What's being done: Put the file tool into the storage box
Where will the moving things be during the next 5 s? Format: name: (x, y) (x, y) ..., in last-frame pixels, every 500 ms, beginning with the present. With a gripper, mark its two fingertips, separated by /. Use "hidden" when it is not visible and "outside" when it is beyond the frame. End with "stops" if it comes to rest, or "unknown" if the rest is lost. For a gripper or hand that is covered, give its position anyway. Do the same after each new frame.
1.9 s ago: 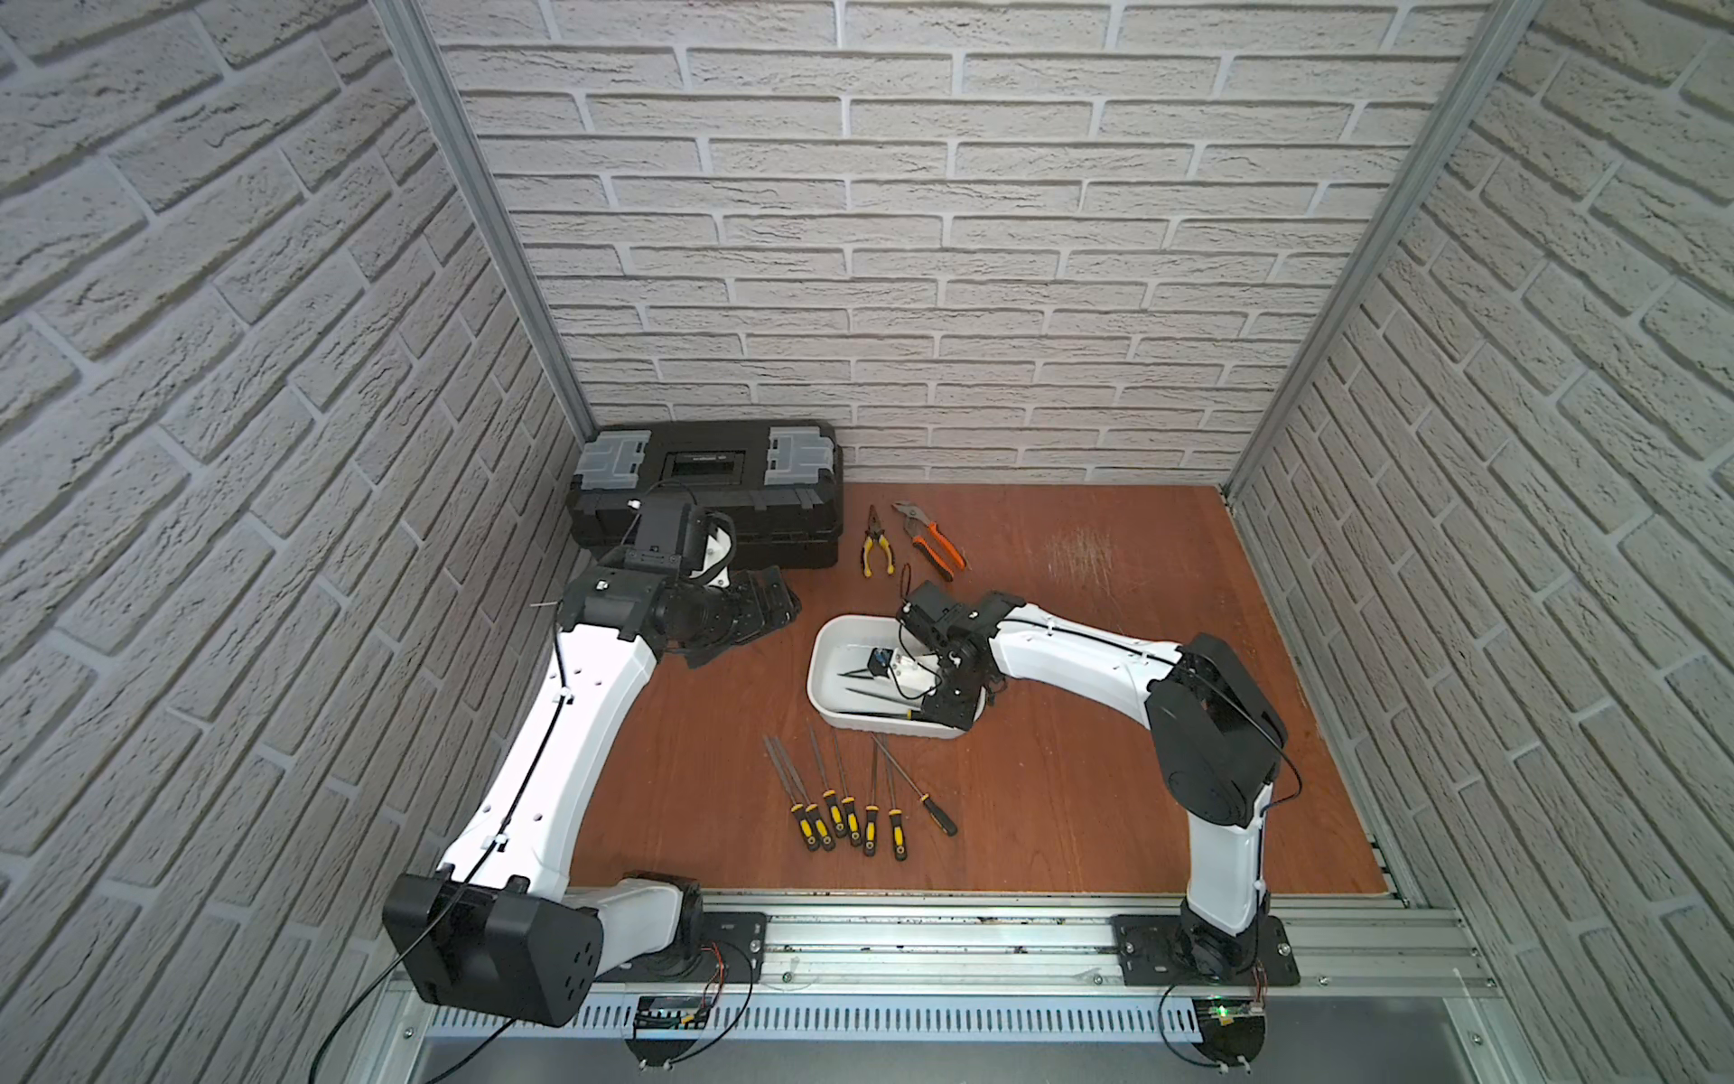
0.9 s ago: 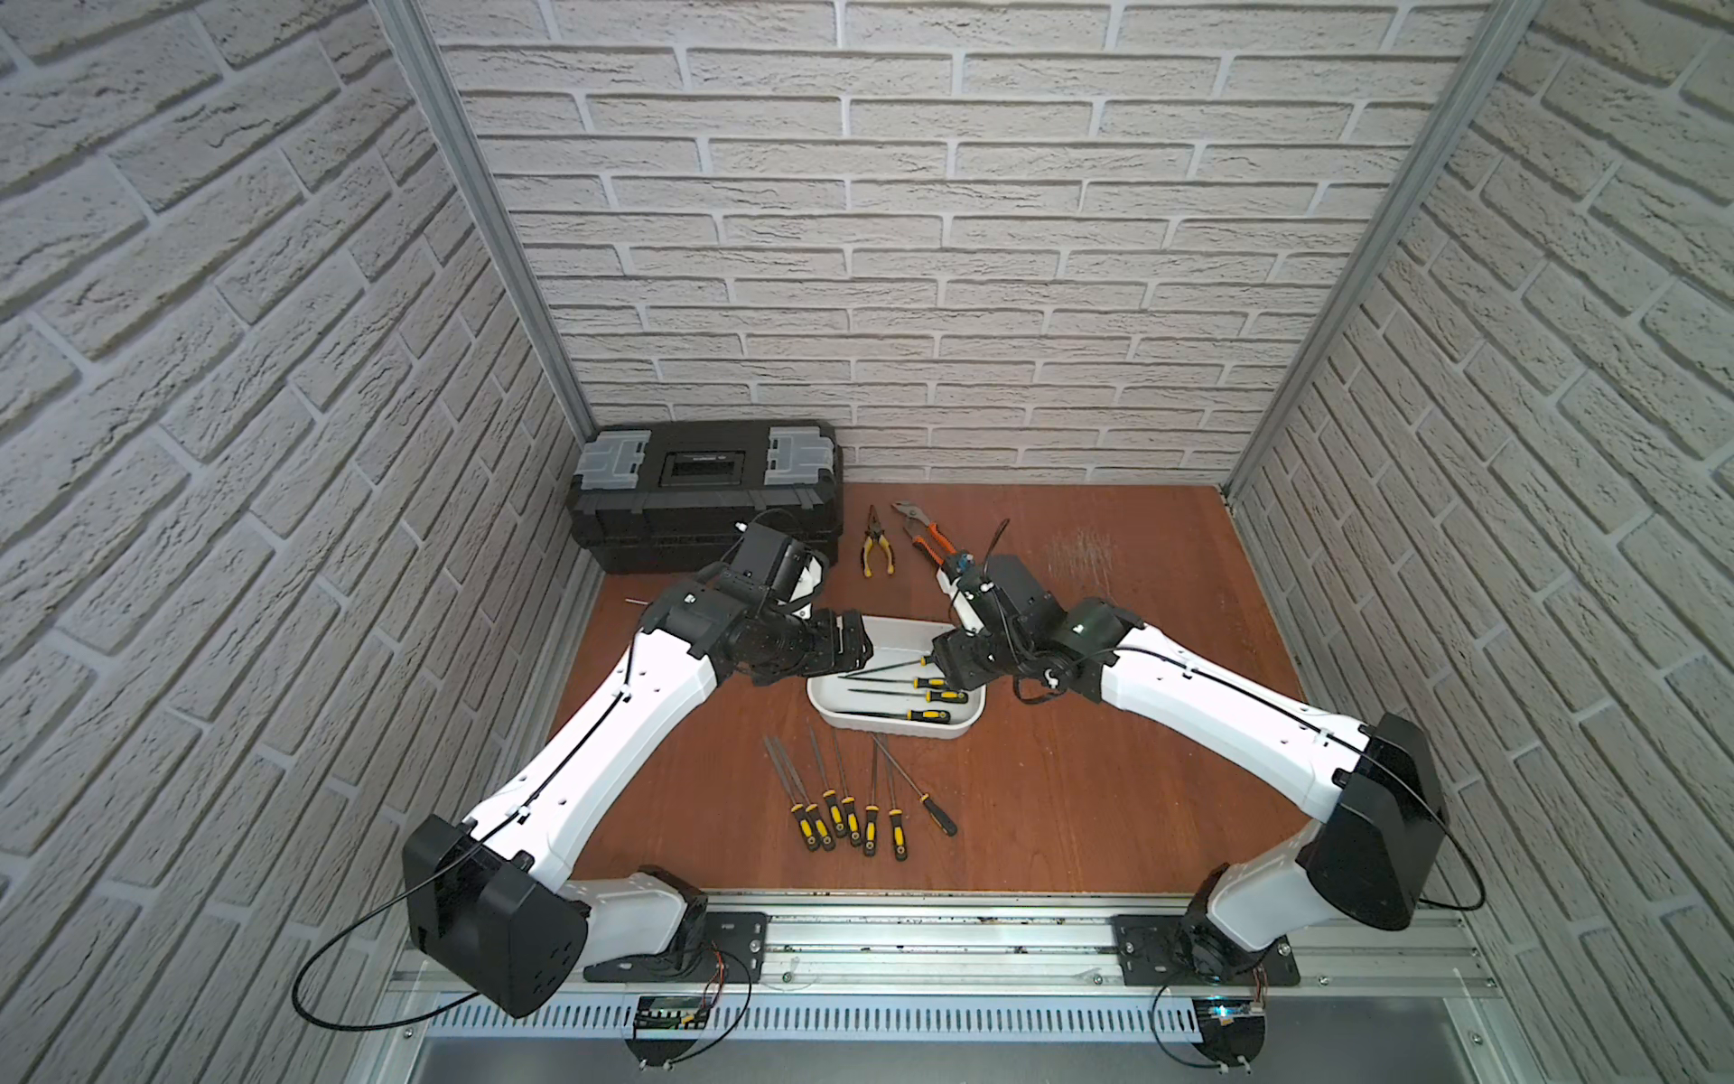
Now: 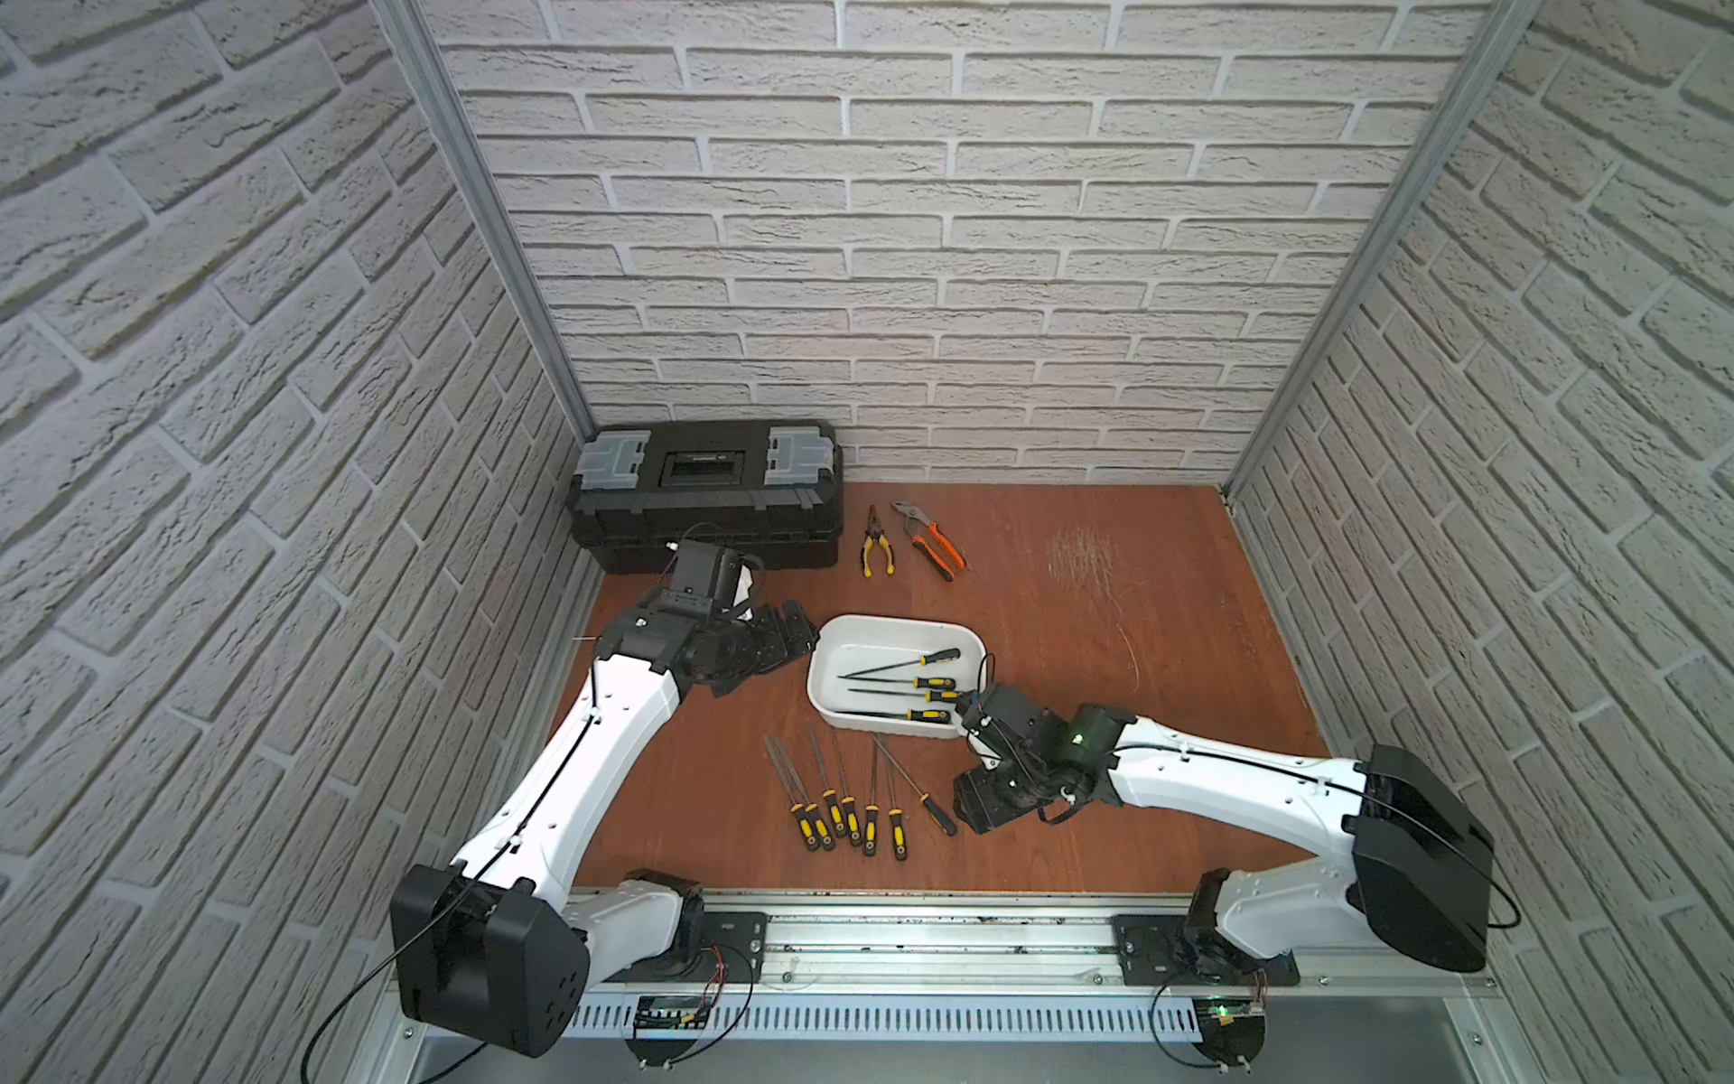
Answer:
file with black-yellow handle: (918, 786) (918, 786) (918, 786) (913, 774) (908, 715) (908, 668) (905, 657) (903, 656) (894, 667) stops
robot's left gripper: (757, 665)/(817, 635) (725, 657)/(785, 623) (727, 657)/(787, 625) (712, 634)/(776, 603) (723, 616)/(786, 590) (750, 617)/(811, 592) (757, 606)/(818, 582) (760, 607)/(820, 583) (768, 624)/(829, 600) (792, 676)/(856, 663) (768, 715)/(831, 693)
robot's right gripper: (957, 812)/(998, 793) (929, 829)/(959, 804) (926, 830)/(941, 815) (950, 824)/(957, 814) (937, 756)/(943, 745) (931, 701)/(936, 692) (934, 677)/(938, 668) (936, 664)/(947, 642) (935, 659)/(953, 639) (952, 714)/(989, 703) (919, 816)/(961, 801)

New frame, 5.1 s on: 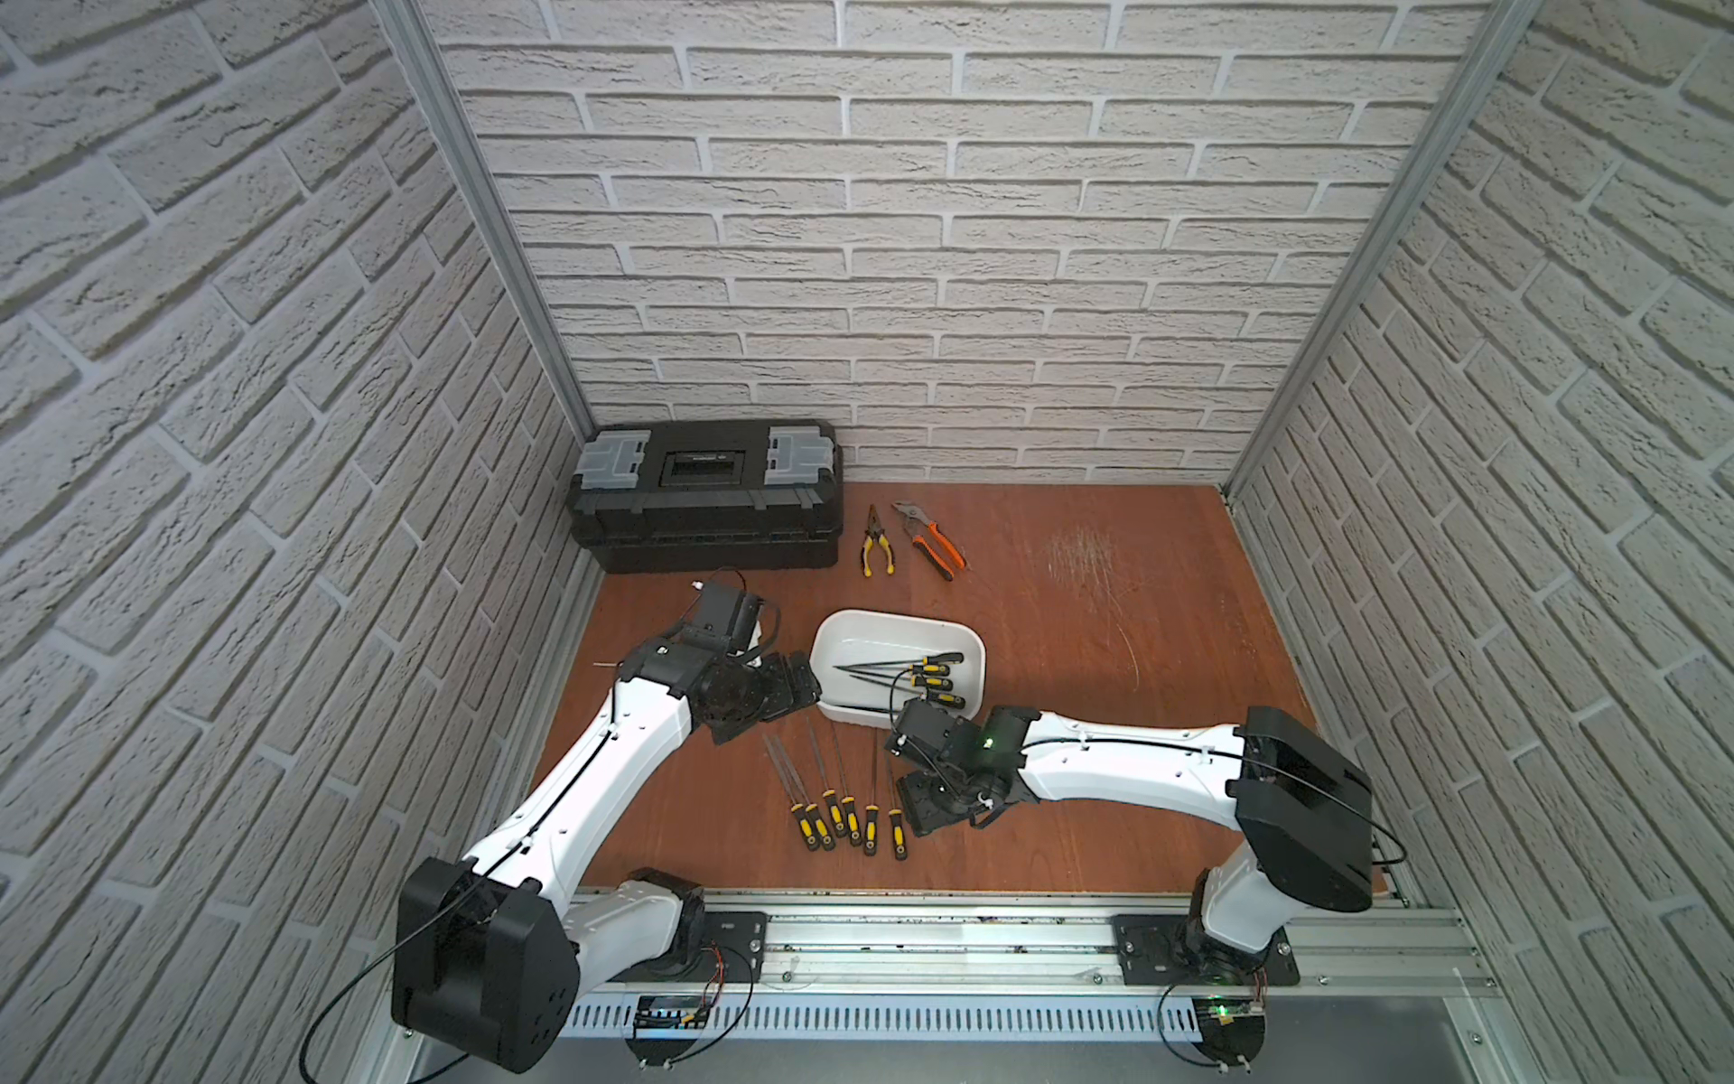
file with black-yellow handle: (891, 799) (892, 799) (896, 796) (908, 792) (916, 745) (910, 650) stops
robot's left gripper: (757, 718)/(819, 690) (741, 715)/(802, 683) (741, 693)/(803, 664) (723, 683)/(789, 654) (714, 638)/(781, 609) (740, 591)/(803, 564) (747, 591)/(809, 565) (753, 593)/(815, 567) (755, 593)/(817, 568) (772, 636)/(835, 615) (784, 744)/(852, 729)
robot's right gripper: (907, 817)/(949, 801) (888, 831)/(924, 812) (911, 836)/(940, 820) (936, 832)/(946, 824) (939, 801)/(946, 790) (937, 681)/(944, 672) (937, 667)/(942, 657) (941, 660)/(946, 650) (939, 659)/(953, 634) (956, 643)/(988, 626) (953, 785)/(992, 776)

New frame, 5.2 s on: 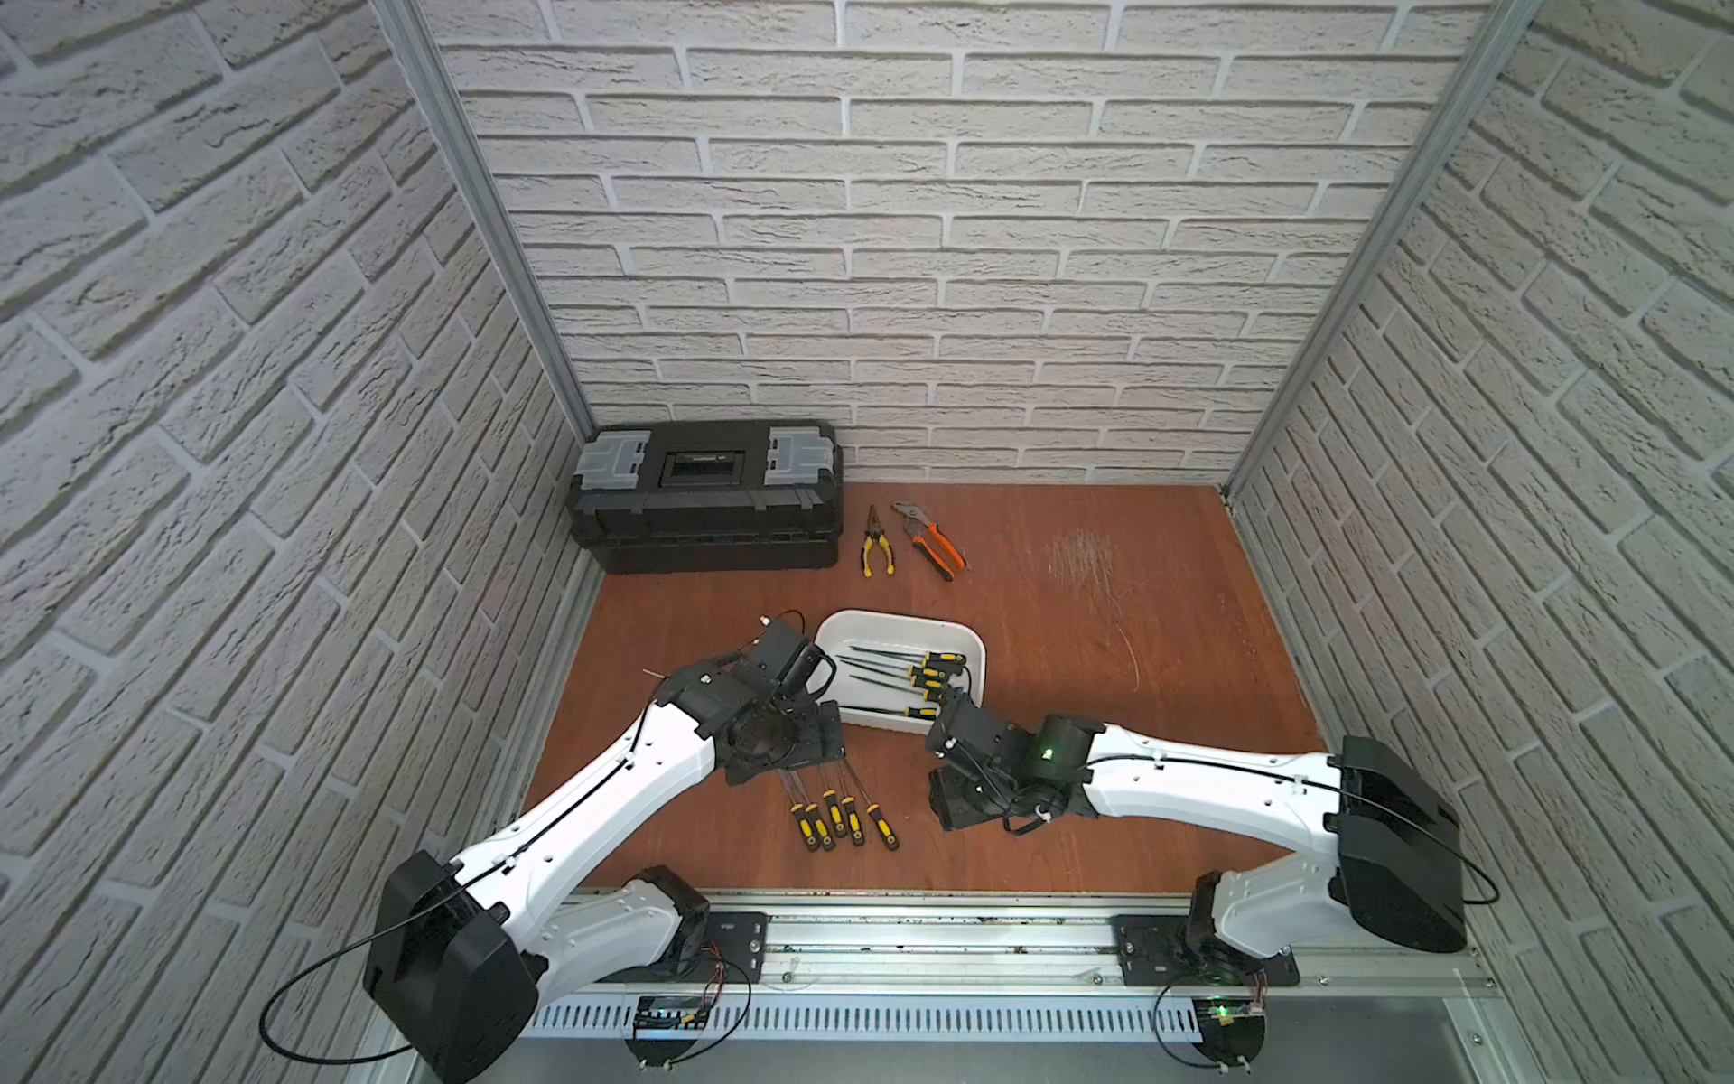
file with black-yellow handle: (864, 794) (864, 794) (865, 793) (870, 790) (875, 773) (879, 712) (886, 654) (888, 675) (889, 691) stops
robot's left gripper: (766, 762)/(836, 743) (713, 761)/(778, 722) (708, 767)/(774, 727) (703, 723)/(769, 686) (678, 672)/(744, 632) (665, 655)/(732, 616) (705, 617)/(767, 582) (738, 604)/(799, 573) (741, 617)/(802, 586) (731, 694)/(794, 658) (710, 700)/(771, 657)
robot's right gripper: (932, 804)/(971, 793) (873, 824)/(910, 807) (875, 831)/(899, 817) (897, 827)/(907, 819) (905, 813)/(913, 801) (905, 734)/(912, 724) (913, 672)/(919, 663) (917, 693)/(922, 685) (910, 695)/(932, 665) (907, 724)/(944, 707) (872, 807)/(909, 786)

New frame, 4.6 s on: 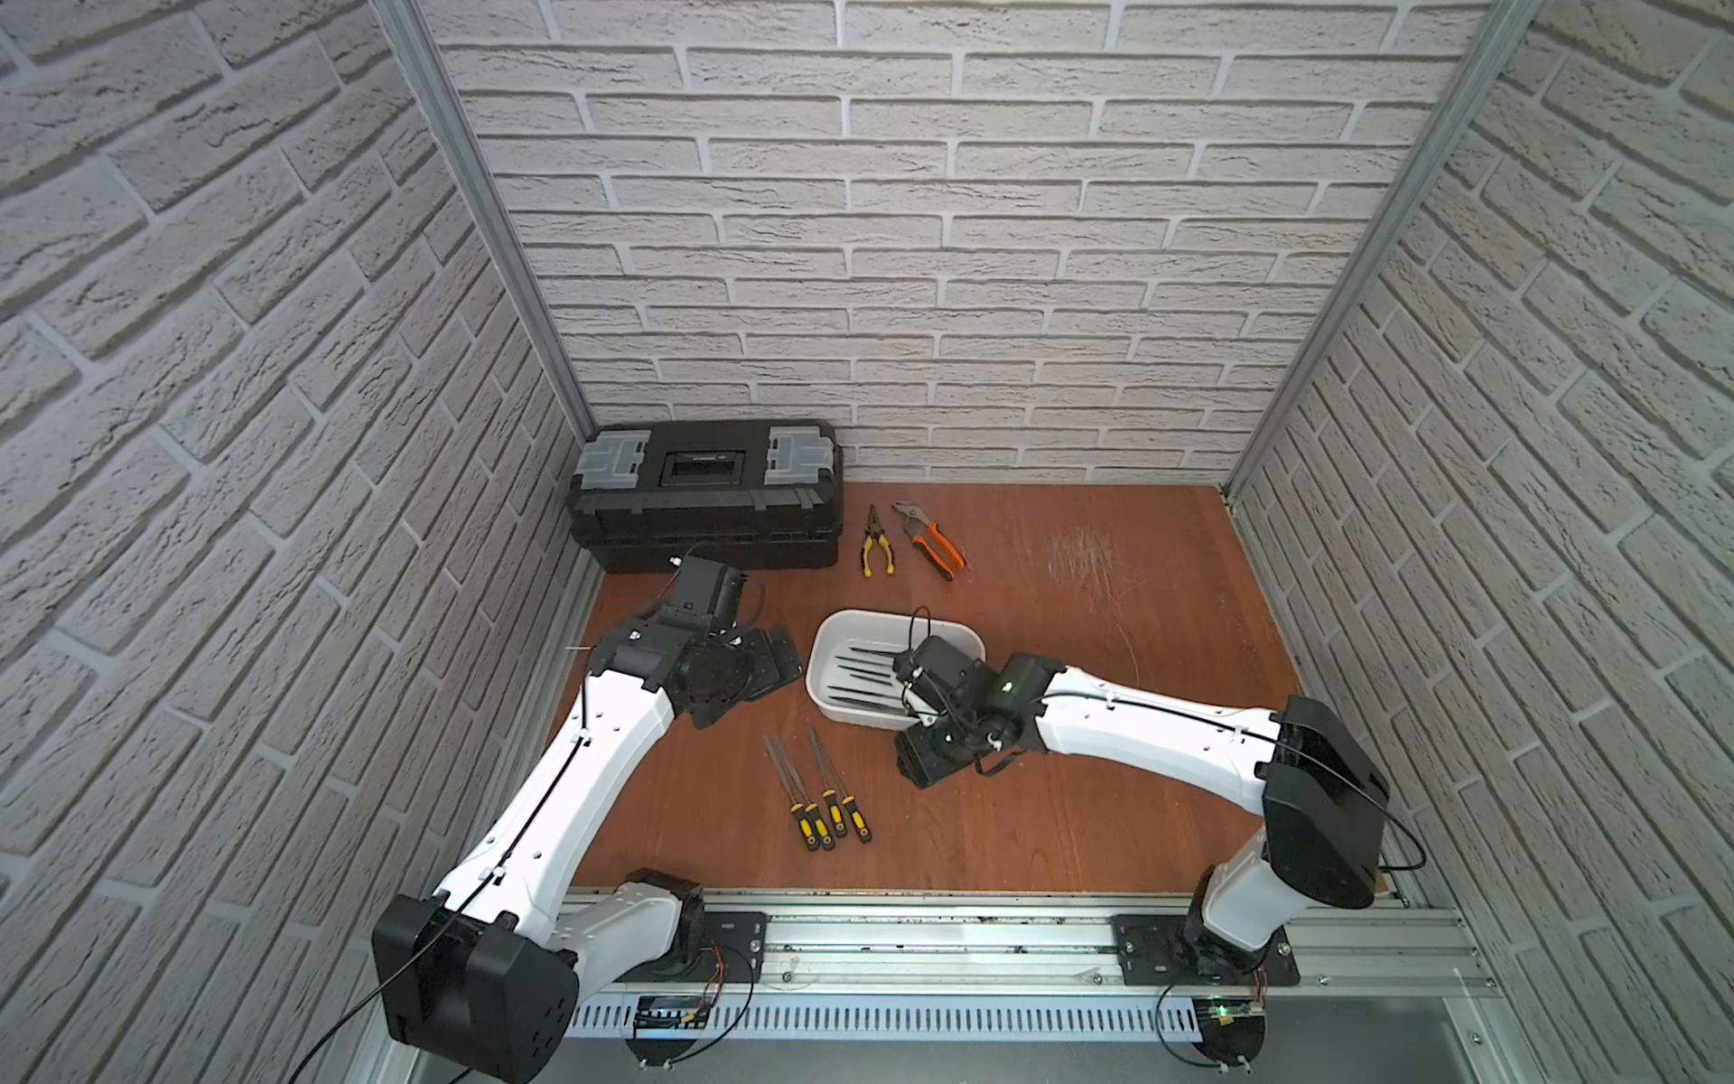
file with black-yellow handle: (840, 783) (840, 783) (840, 783) (841, 781) (849, 775) (859, 759) (870, 723) (881, 687) stops
robot's left gripper: (734, 698)/(798, 664) (702, 703)/(762, 657) (693, 716)/(753, 669) (696, 716)/(757, 671) (682, 693)/(746, 649) (675, 653)/(741, 610) (744, 617)/(807, 584) (756, 607)/(817, 574) (763, 616)/(824, 588) (788, 683)/(854, 666) (751, 723)/(814, 692)
robot's right gripper: (901, 767)/(938, 748) (864, 806)/(901, 785) (847, 818)/(882, 796) (859, 819)/(885, 802) (888, 813)/(897, 805) (887, 780)/(892, 768) (908, 688)/(912, 677) (922, 688)/(925, 678) (916, 701)/(931, 671) (948, 676)/(982, 666) (901, 791)/(933, 779)

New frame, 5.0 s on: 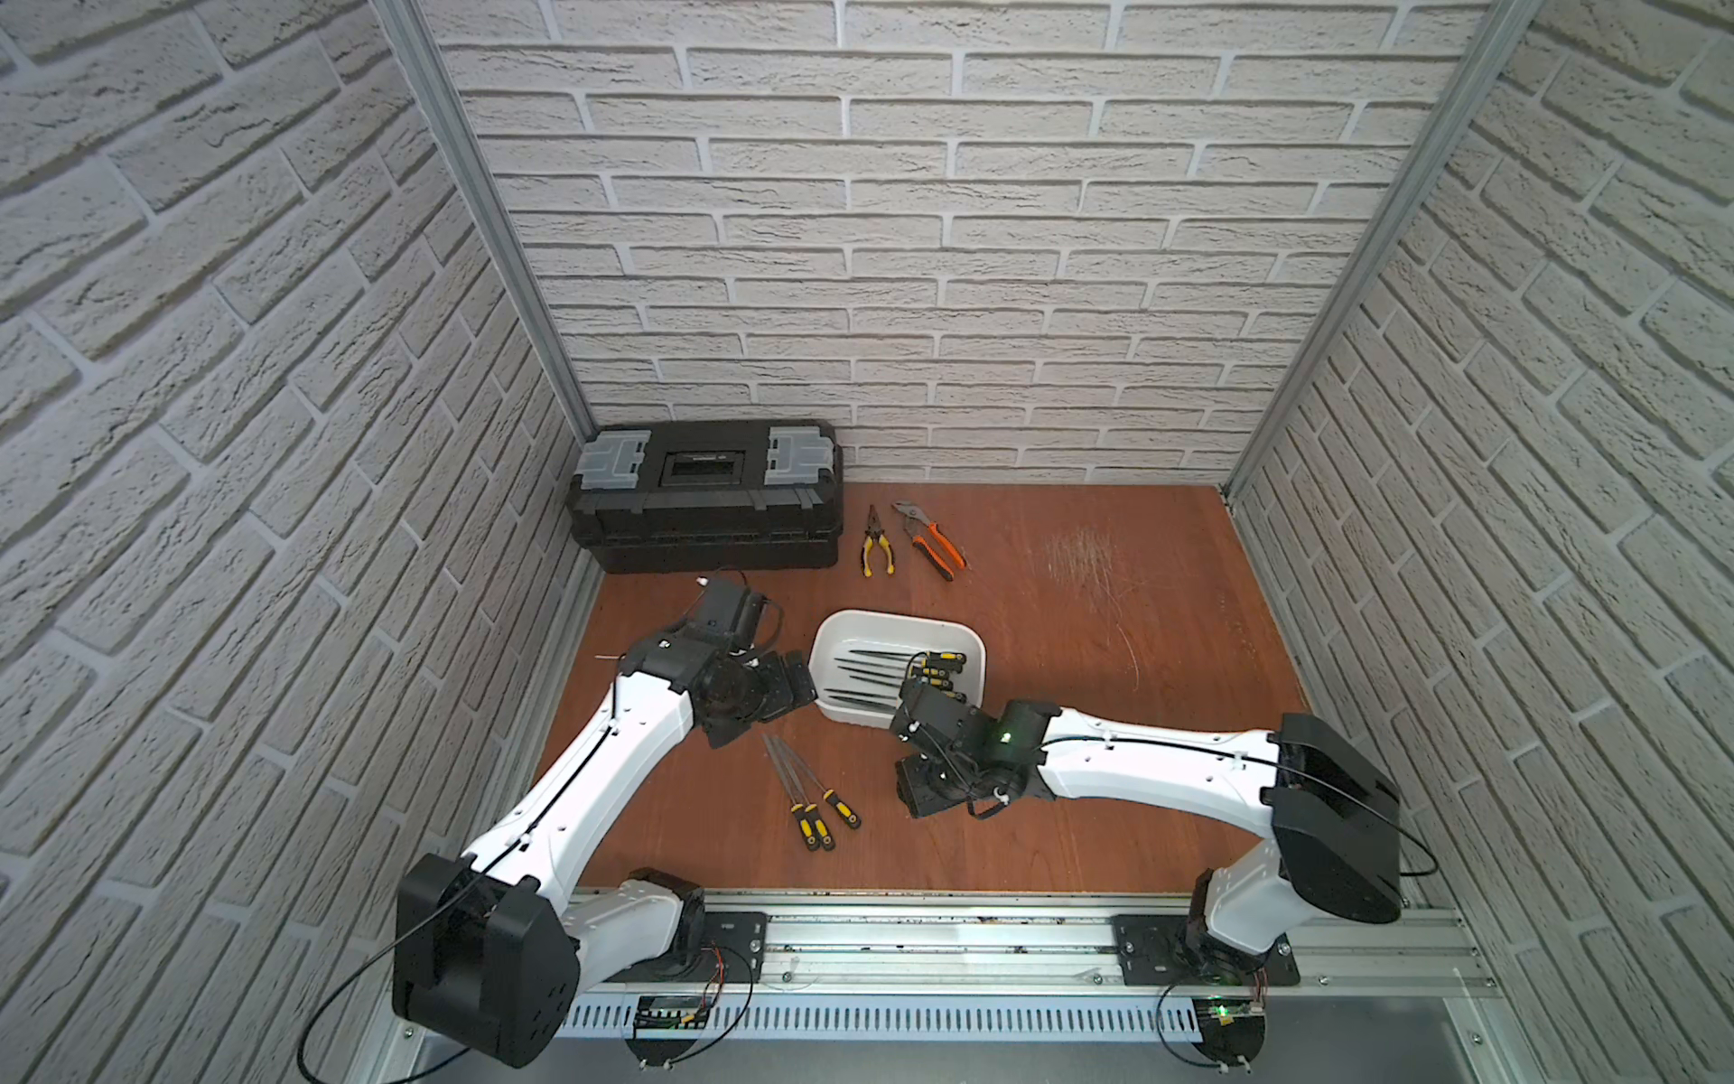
file with black-yellow handle: (821, 780) (821, 780) (821, 780) (820, 778) (811, 761) (868, 677) (887, 672) stops
robot's left gripper: (751, 723)/(814, 692) (707, 739)/(766, 696) (702, 739)/(762, 698) (690, 708)/(753, 668) (683, 670)/(746, 629) (724, 634)/(783, 597) (777, 640)/(836, 609) (761, 638)/(820, 607) (743, 646)/(803, 614) (697, 674)/(759, 635) (703, 702)/(764, 660)
robot's right gripper: (901, 791)/(933, 779) (831, 798)/(863, 780) (831, 821)/(858, 802) (840, 811)/(852, 802) (848, 796)/(855, 785) (915, 698)/(921, 688) (925, 707)/(929, 698) (923, 707)/(938, 681) (937, 672)/(969, 658) (871, 791)/(902, 773) (825, 824)/(856, 803)

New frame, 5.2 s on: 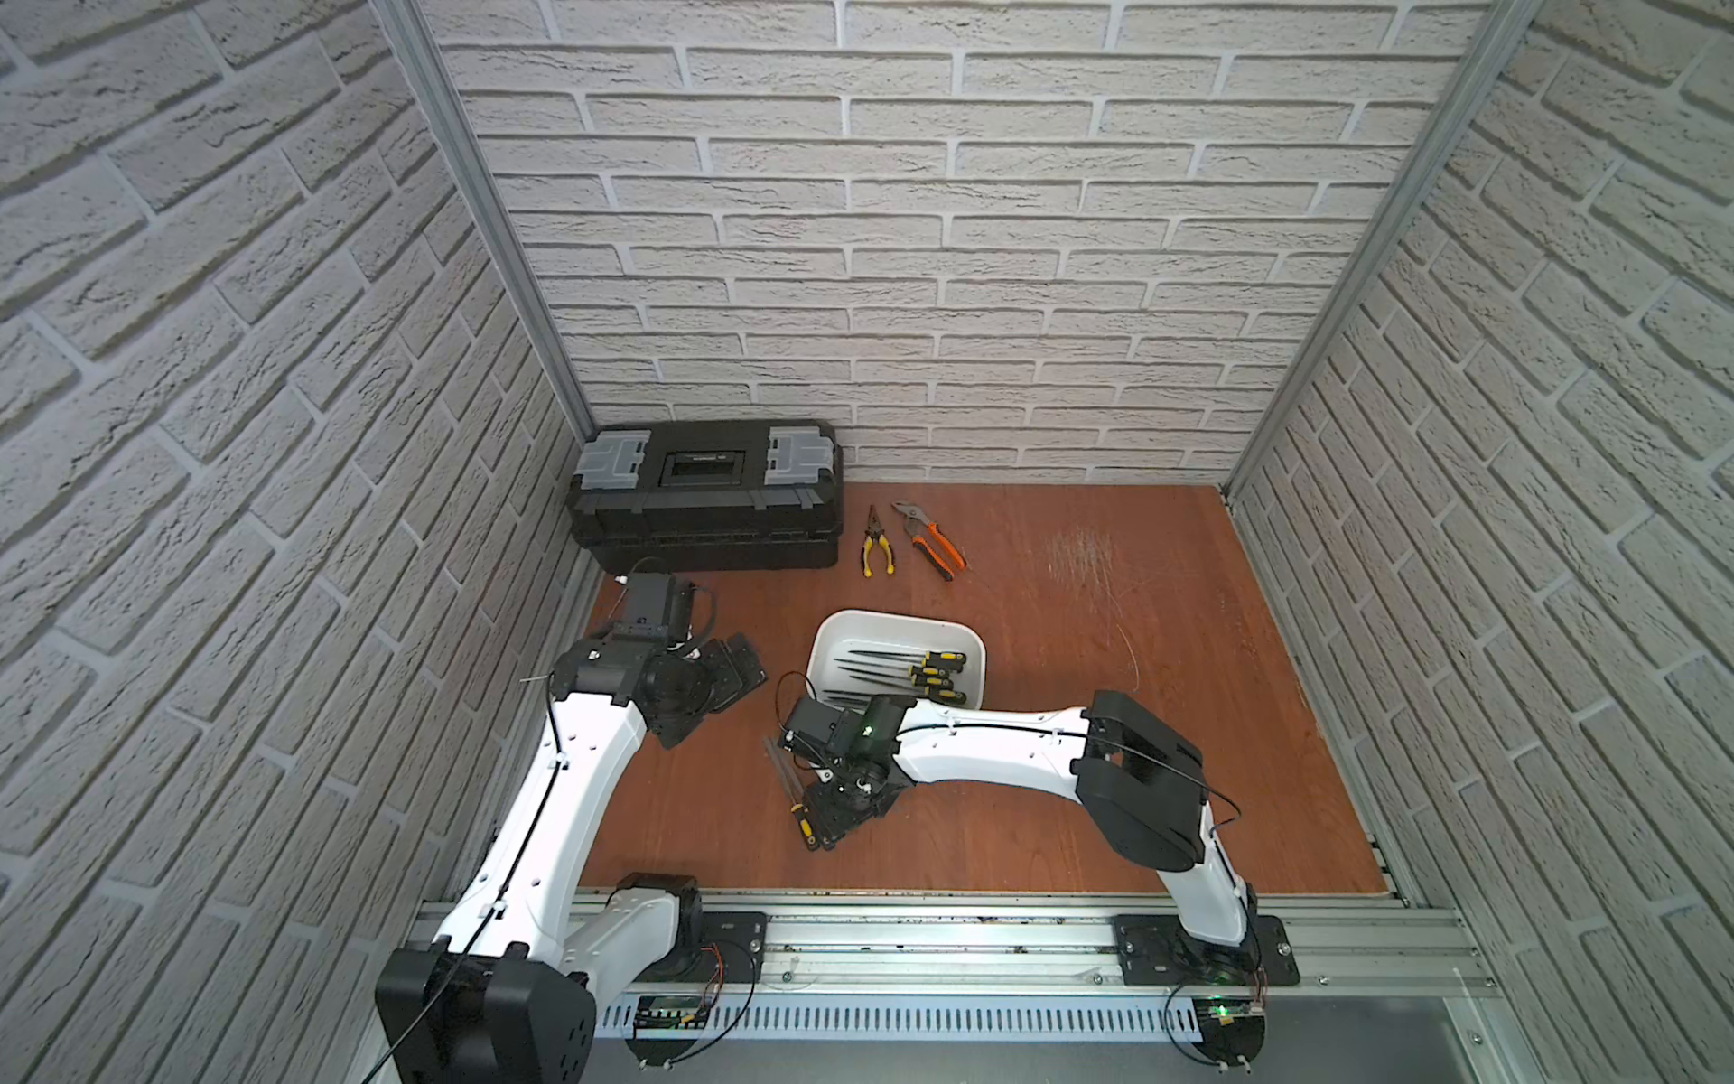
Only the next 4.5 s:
file with black-yellow handle: (802, 794) (807, 791) (832, 766) (839, 759) (835, 765) (842, 757) (876, 679) stops
robot's left gripper: (702, 716)/(762, 673) (700, 725)/(761, 682) (702, 712)/(764, 671) (692, 688)/(755, 647) (677, 690)/(743, 648) (652, 665)/(722, 622) (711, 608)/(775, 572) (779, 590)/(839, 559) (782, 598)/(840, 567) (743, 619)/(805, 587)
robot's right gripper: (820, 830)/(851, 809) (824, 824)/(854, 804) (867, 797)/(896, 779) (854, 801)/(882, 778) (850, 811)/(871, 792) (873, 794)/(881, 783) (911, 711)/(917, 700) (931, 695)/(935, 685) (920, 706)/(924, 696) (906, 697)/(923, 670)

